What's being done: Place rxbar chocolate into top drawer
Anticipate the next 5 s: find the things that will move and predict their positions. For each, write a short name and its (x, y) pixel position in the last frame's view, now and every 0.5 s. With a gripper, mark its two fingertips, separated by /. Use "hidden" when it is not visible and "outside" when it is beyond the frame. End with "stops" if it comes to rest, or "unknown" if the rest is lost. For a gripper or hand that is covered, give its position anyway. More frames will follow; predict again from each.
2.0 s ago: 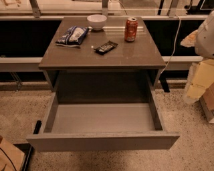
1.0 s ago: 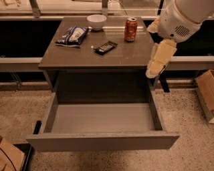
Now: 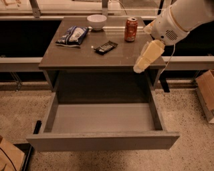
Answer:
robot gripper: (136, 70)/(144, 30) (122, 61)/(132, 25) (115, 55)/(125, 22) (106, 56)/(118, 26) (96, 56)/(111, 31) (95, 55)/(110, 33) (96, 53)/(111, 32) (94, 55)/(109, 36) (95, 55)/(110, 38) (96, 55)/(110, 41) (97, 54)/(107, 43)

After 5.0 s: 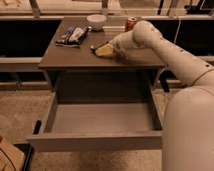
robot gripper: (97, 54)/(107, 43) (97, 53)/(105, 44) (97, 53)/(105, 44) (97, 53)/(105, 44) (97, 53)/(105, 44) (97, 53)/(105, 44) (97, 53)/(105, 44) (94, 55)/(108, 40) (94, 55)/(110, 39) (95, 53)/(108, 41) (96, 50)/(101, 45)

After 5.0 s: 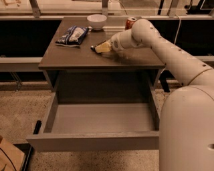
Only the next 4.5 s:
black rxbar chocolate bar: (102, 47) (101, 46) (101, 43) (108, 51) (116, 70) (120, 86) (118, 93) (115, 105) (114, 115) (115, 115)
robot gripper: (96, 50)/(101, 45) (96, 49)/(100, 44) (96, 47)/(101, 41) (104, 56)/(108, 49) (114, 77)/(118, 66) (119, 92)/(123, 81) (117, 99)/(121, 88) (115, 109)/(118, 98) (114, 119)/(116, 108) (115, 119)/(118, 108)

